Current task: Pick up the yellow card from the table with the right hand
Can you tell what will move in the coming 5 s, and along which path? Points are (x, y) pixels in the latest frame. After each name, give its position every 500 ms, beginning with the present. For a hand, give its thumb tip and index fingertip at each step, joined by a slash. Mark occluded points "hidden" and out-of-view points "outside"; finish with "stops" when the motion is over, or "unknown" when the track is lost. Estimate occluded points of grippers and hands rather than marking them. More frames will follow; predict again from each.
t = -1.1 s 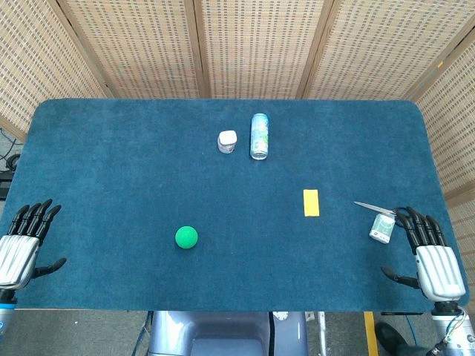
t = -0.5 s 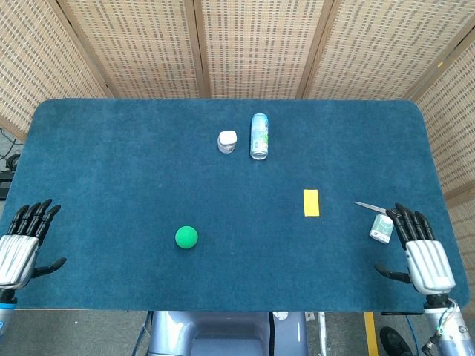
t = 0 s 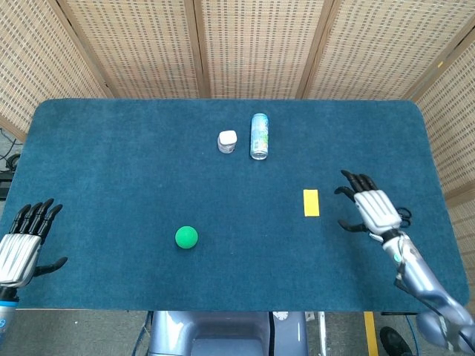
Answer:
right robot hand: (338, 221)/(335, 192) (321, 199)/(316, 181) (311, 200)/(308, 185) (312, 202)/(309, 189) (314, 206)/(310, 192) (318, 198)/(312, 180) (319, 194)/(318, 182) (314, 196)/(312, 187) (312, 196)/(312, 189) stops

